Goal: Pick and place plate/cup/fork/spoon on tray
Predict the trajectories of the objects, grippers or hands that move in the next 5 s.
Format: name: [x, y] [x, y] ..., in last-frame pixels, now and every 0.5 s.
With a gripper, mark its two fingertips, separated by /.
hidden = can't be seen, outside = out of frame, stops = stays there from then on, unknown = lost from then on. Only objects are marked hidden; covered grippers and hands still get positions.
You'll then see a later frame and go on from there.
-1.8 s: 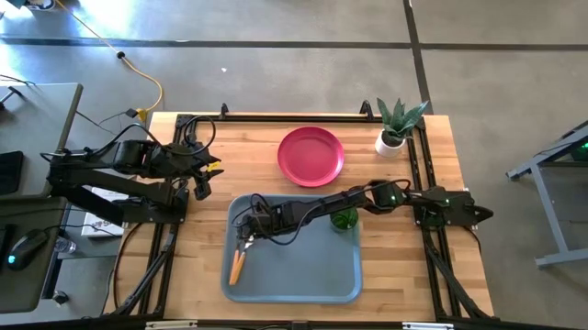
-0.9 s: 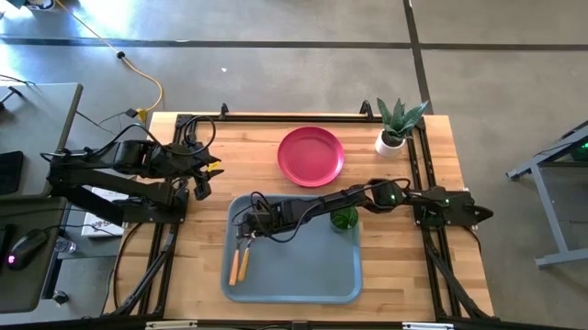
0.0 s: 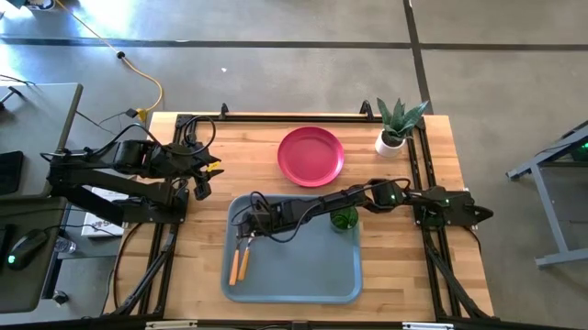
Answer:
robot's right gripper: [255, 227]/[255, 227] [254, 226]/[254, 226] [251, 244]/[251, 244] [273, 215]/[273, 215] [283, 187]/[283, 187] [290, 171]/[290, 171] [293, 163]/[293, 163] [287, 170]/[291, 166] [289, 184]/[293, 179] [294, 181]/[297, 177] [296, 180]/[297, 179]

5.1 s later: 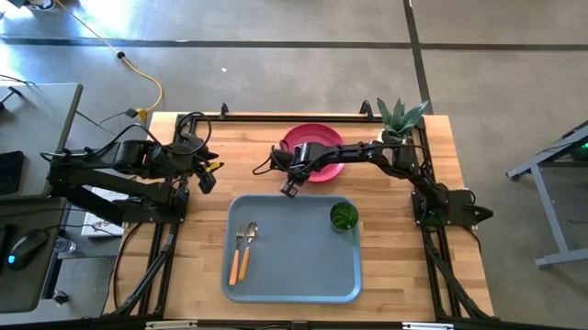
pink plate: [311, 152] [300, 153] [284, 181] [280, 223] [282, 248] [287, 251] [290, 253] [293, 255] stops
robot's left gripper: [218, 156]/[223, 163] [218, 154]/[223, 161] [217, 153]/[222, 159] [217, 154]/[223, 160] [217, 154]/[223, 159] [218, 155]/[223, 160] [218, 155]/[223, 160] [218, 156]/[223, 161] [218, 156]/[223, 161] [221, 166]/[224, 173] [222, 188]/[221, 197]
robot's right gripper: [296, 179]/[297, 179] [285, 176]/[285, 176] [276, 210]/[276, 210] [280, 258]/[280, 258] [294, 285]/[294, 285] [300, 285]/[300, 285] [305, 291]/[305, 291] [303, 293]/[303, 293] [302, 295]/[302, 292] [297, 297]/[296, 292] [290, 286]/[291, 282]

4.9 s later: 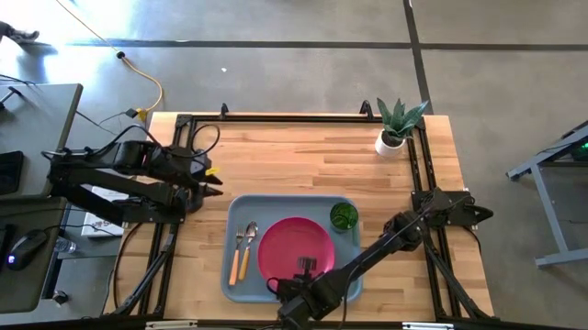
robot's left gripper: [222, 184]/[222, 192] [219, 201]/[217, 209] [217, 210]/[215, 219] [224, 225]/[222, 234] [234, 236]/[234, 245] [236, 238]/[237, 247] [238, 242]/[240, 251] [239, 243]/[241, 252] stops
robot's right gripper: [291, 289]/[292, 285] [278, 270]/[279, 266] [272, 237]/[274, 234] [294, 195]/[296, 191] [319, 165]/[322, 161] stops

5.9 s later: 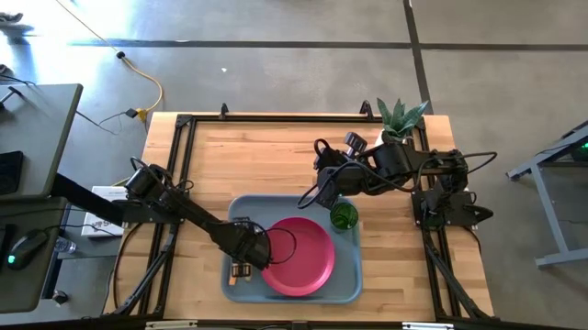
robot's left gripper: [244, 244]/[244, 253] [235, 241]/[236, 250] [238, 221]/[239, 230] [234, 198]/[234, 207] [231, 200]/[230, 208] [232, 199]/[231, 204] [233, 185]/[233, 185] [233, 182]/[233, 182] stops
robot's right gripper: [321, 167]/[323, 163] [321, 167]/[323, 163] [319, 171]/[321, 167] [295, 178]/[298, 174] [287, 176]/[289, 173] [286, 176]/[289, 173] [294, 168]/[297, 165] [319, 149]/[322, 145] [341, 149]/[342, 144] [363, 151]/[363, 150] [376, 164]/[376, 164]

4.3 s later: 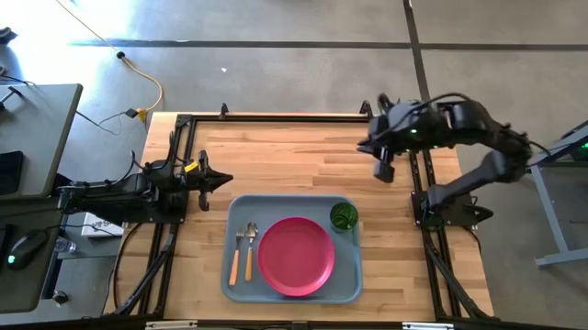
robot's right gripper: [357, 149]/[357, 145] [373, 159]/[373, 158] [376, 167]/[376, 167] [366, 186]/[366, 186] [364, 192]/[364, 192] [363, 191]/[363, 191] [363, 187]/[363, 187] [366, 170]/[366, 170] [372, 159]/[372, 159] stops

